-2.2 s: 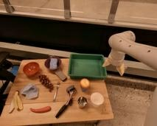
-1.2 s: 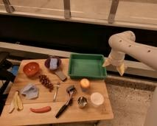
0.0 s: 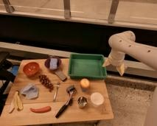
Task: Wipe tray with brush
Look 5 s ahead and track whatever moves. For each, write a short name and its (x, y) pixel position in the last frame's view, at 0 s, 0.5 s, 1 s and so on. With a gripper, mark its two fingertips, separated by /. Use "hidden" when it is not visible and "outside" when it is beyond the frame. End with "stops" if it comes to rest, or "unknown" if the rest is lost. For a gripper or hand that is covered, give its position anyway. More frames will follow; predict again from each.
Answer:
robot's right gripper: (106, 66)/(123, 74) (102, 64)/(119, 72) (85, 66)/(102, 71) (80, 67)/(98, 72) (76, 72)/(94, 77) (68, 83)/(86, 86) (61, 89)/(79, 90) (59, 90)/(77, 90) (55, 91)/(73, 91) (58, 94)/(75, 95) (58, 95)/(75, 95)

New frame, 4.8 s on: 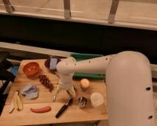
black-handled dish brush: (66, 101) (66, 101) (66, 101) (65, 102) (64, 98) (66, 87) (70, 76) (75, 67) (78, 66) (81, 65) (84, 64)
robot's right gripper: (58, 94)/(75, 95) (60, 96)/(77, 97) (63, 99)/(77, 100) (68, 101)/(73, 101) (68, 97)/(70, 97) (69, 86)/(70, 86) (74, 74)/(75, 74) (81, 65)/(82, 65) (82, 65)/(83, 65) (84, 63)/(85, 64) (89, 63)/(89, 63)

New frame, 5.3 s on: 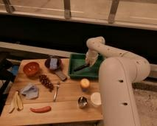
black-handled dish brush: (86, 64) (88, 64) (91, 64) (89, 63) (89, 64) (91, 63) (88, 62) (92, 64) (92, 64) (86, 63) (84, 64)
robot's right gripper: (91, 65)/(91, 65) (91, 65)/(91, 65) (96, 66)/(96, 66) (93, 64)/(94, 64) (94, 64)/(94, 65) (97, 64)/(98, 64) (92, 62)/(93, 63) (96, 66)/(97, 67) (97, 66)/(98, 66) (88, 63)/(88, 64) (87, 65)/(88, 65)

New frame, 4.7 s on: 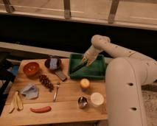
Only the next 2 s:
black-handled dish brush: (83, 63) (84, 64) (84, 64) (82, 66) (81, 69)
robot's right gripper: (86, 63)/(87, 64) (87, 65)/(88, 65) (87, 63)/(88, 63) (86, 58)/(87, 59) (84, 66)/(85, 66)

